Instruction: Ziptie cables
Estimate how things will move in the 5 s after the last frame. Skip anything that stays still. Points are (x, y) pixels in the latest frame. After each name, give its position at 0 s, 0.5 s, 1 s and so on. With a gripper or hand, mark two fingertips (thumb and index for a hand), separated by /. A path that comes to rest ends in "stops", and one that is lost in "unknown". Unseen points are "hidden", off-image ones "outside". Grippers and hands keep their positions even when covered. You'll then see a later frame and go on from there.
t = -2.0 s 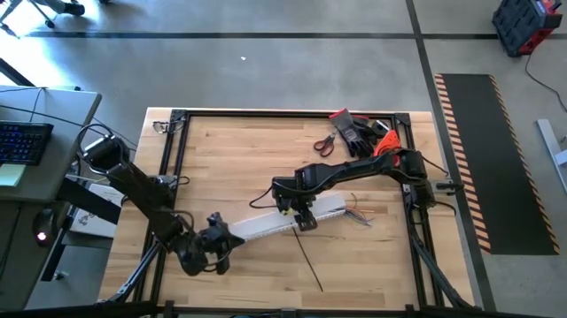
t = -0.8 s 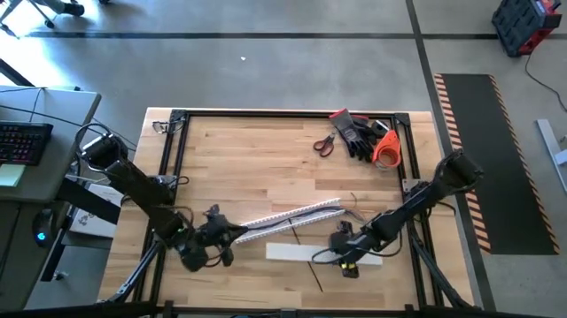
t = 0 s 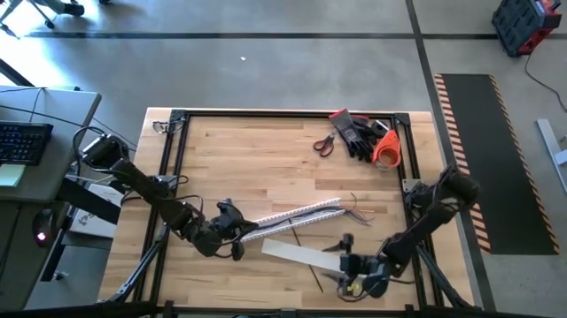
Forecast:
white duct cover: (320, 259) (320, 259) (321, 257) (310, 241) (289, 220) (284, 217) (284, 216) (286, 215) stops
robot's left gripper: (258, 226)/(258, 226) (258, 225)/(258, 225) (258, 224)/(258, 224) (258, 217)/(258, 217) (235, 202)/(235, 202) (230, 222)/(230, 222) (231, 224)/(231, 224) (233, 226)/(233, 226) (234, 226)/(234, 226) (240, 225)/(240, 225) (240, 224)/(240, 224)
robot's right gripper: (322, 270)/(323, 250) (305, 270)/(307, 250) (312, 259)/(315, 246) (314, 257)/(313, 244) (283, 225)/(280, 212) (275, 223)/(271, 212) (277, 222)/(274, 210) stops

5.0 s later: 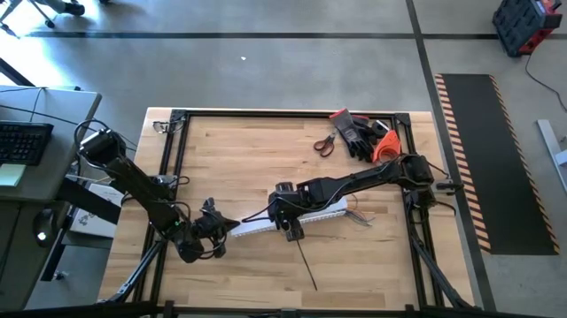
robot's left gripper: (240, 224)/(240, 224) (241, 225)/(241, 225) (245, 227)/(245, 227) (244, 227)/(244, 227) (250, 229)/(250, 229) (257, 221)/(257, 221) (257, 223)/(257, 223) (264, 225)/(264, 225) stops
robot's right gripper: (279, 223)/(277, 211) (279, 223)/(277, 211) (280, 223)/(278, 211) (281, 223)/(278, 211) (278, 223)/(276, 211) (276, 221)/(274, 210) (276, 223)/(273, 212) (275, 225)/(271, 214) (288, 214)/(285, 194) (304, 187)/(305, 184) (316, 194)/(316, 194)

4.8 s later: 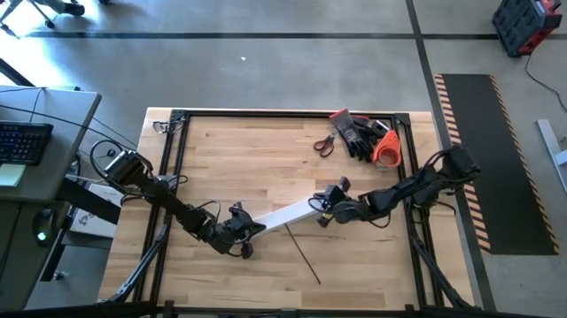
white duct cover: (283, 216) (286, 208) (287, 207) (288, 206) (288, 201) stops
white slotted cable duct: (284, 218) (287, 210) (288, 210) (289, 209) (289, 203) stops
black zip tie: (302, 250) (305, 243) (305, 242) (306, 241) (294, 239) (288, 238) stops
robot's left gripper: (262, 228)/(262, 228) (269, 218)/(269, 218) (273, 212)/(273, 212) (254, 216)/(254, 216) (246, 204)/(246, 204) (248, 189)/(248, 189) (235, 175)/(235, 175) (233, 169)/(233, 169) (228, 188)/(228, 188) (228, 194)/(228, 194) (227, 186)/(227, 186)
robot's right gripper: (314, 195)/(315, 195) (318, 194)/(318, 194) (327, 193)/(327, 193) (331, 194)/(331, 194) (332, 197)/(332, 197) (332, 202)/(332, 202) (352, 204)/(352, 204) (354, 200)/(354, 200) (355, 196)/(355, 196) (357, 203)/(357, 203) (355, 192)/(355, 192)

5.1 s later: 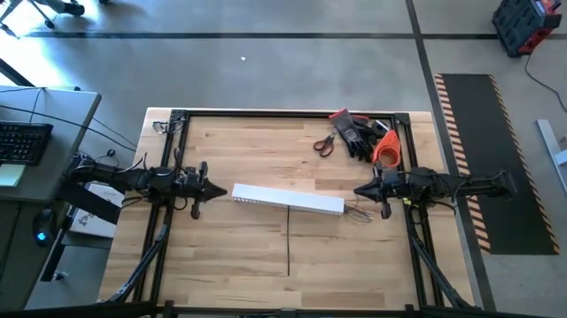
human hand: outside outside outside outside outside outside outside outside outside (14, 239)/(31, 235) (30, 218)/(46, 213)
robot's left gripper: (227, 191)/(227, 191) (227, 195)/(227, 195) (227, 195)/(227, 195) (227, 195)/(227, 195) (227, 195)/(227, 195) (224, 186)/(224, 186) (224, 182)/(224, 182) stops

